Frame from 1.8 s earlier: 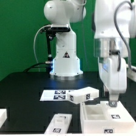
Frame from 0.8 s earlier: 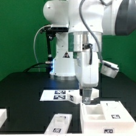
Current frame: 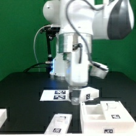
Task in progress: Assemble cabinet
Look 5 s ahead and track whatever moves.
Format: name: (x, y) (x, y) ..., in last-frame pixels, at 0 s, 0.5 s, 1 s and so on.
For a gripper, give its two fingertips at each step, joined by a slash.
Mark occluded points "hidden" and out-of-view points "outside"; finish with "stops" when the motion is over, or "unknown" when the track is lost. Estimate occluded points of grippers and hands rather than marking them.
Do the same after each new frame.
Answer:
gripper: (69, 99)/(72, 103) (54, 103)/(62, 108) (43, 102)/(53, 105) (39, 104)/(57, 107) (42, 104)/(72, 106) (33, 102)/(64, 103) (30, 109)/(60, 107) (37, 111)/(64, 108) (42, 113)/(60, 104) (50, 117)/(57, 106) (53, 127)/(60, 115)

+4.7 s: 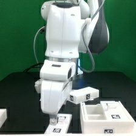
white cabinet door with handle: (59, 125) (59, 125) (59, 125) (58, 119) (59, 109) (75, 89) (78, 86) (83, 89) (89, 91) (93, 93) (90, 94)
gripper: (54, 121)/(61, 110) (52, 130)/(60, 117) (54, 126)/(58, 120) (55, 116)/(56, 115) (56, 102)/(56, 101) (70, 89)/(70, 88) (76, 84)/(76, 84) (85, 89)/(85, 88) (88, 90)/(88, 89) (90, 90)/(90, 89) (85, 92)/(85, 91)

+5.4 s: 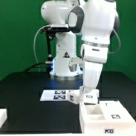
white cabinet door with handle: (88, 95) (89, 96) (90, 96) (89, 97) (89, 99) (89, 101) (89, 104) (93, 108) (93, 111) (95, 111) (95, 111)
gripper: (86, 92)/(86, 91) (86, 93)/(86, 92) (87, 93)/(86, 92) (86, 94)/(86, 93) (86, 94)/(86, 93) (84, 100)/(84, 99) (85, 101)/(85, 100) (90, 107)/(89, 106) (89, 110)/(89, 109) (91, 110)/(91, 108) (91, 111)/(90, 107)

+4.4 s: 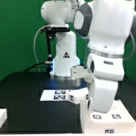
gripper: (91, 110)/(90, 109) (91, 110)/(91, 108) (92, 116)/(89, 102) (92, 116)/(89, 100) (92, 116)/(89, 100) (85, 97)/(91, 87) (81, 97)/(91, 89) (81, 94)/(103, 91) (84, 93)/(110, 93) (92, 96)/(118, 96) (89, 99)/(114, 99)

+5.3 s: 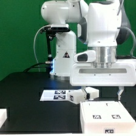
white cabinet door with handle: (95, 111) (95, 111) (95, 111) (95, 111) (95, 111) (95, 111) (92, 111) (89, 110) (91, 106) (93, 105) (95, 105)
white cabinet door with handle: (113, 111) (113, 111) (113, 111) (113, 111) (113, 111) (113, 111) (110, 110) (107, 110) (110, 106) (112, 104) (115, 105)
white cabinet body: (106, 119) (106, 119) (106, 119) (106, 119) (106, 119) (106, 119) (103, 118) (100, 118) (103, 114) (104, 113) (106, 111)
gripper: (90, 99)/(115, 99) (93, 104)/(119, 102) (88, 108)/(113, 107) (87, 108)/(112, 107) (83, 109)/(108, 109) (81, 110)/(106, 110) (89, 110)/(98, 110) (90, 110)/(97, 110) (92, 103)/(99, 103) (97, 96)/(104, 96) (97, 91)/(105, 91)

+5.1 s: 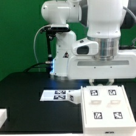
white cabinet door with handle: (96, 105) (96, 104) (97, 103) (96, 101) (94, 99) (94, 100) (93, 99) (92, 100) (92, 101) (92, 105) (93, 108)
white cabinet door with handle: (115, 105) (116, 104) (117, 103) (115, 101) (114, 100) (113, 101) (113, 101) (112, 102) (112, 103) (112, 106) (113, 109)
white cabinet body: (107, 110) (107, 109) (107, 108) (105, 106) (104, 103) (103, 103) (102, 102) (101, 103) (101, 104) (101, 107) (103, 109)
gripper: (97, 91)/(104, 91) (96, 88)/(103, 88) (98, 85)/(105, 85) (96, 78)/(104, 78) (97, 76)/(104, 77) (96, 75)/(104, 75) (98, 72)/(106, 72) (97, 76)/(104, 76) (97, 75)/(104, 76) (95, 76)/(103, 77) (98, 78)/(106, 78)

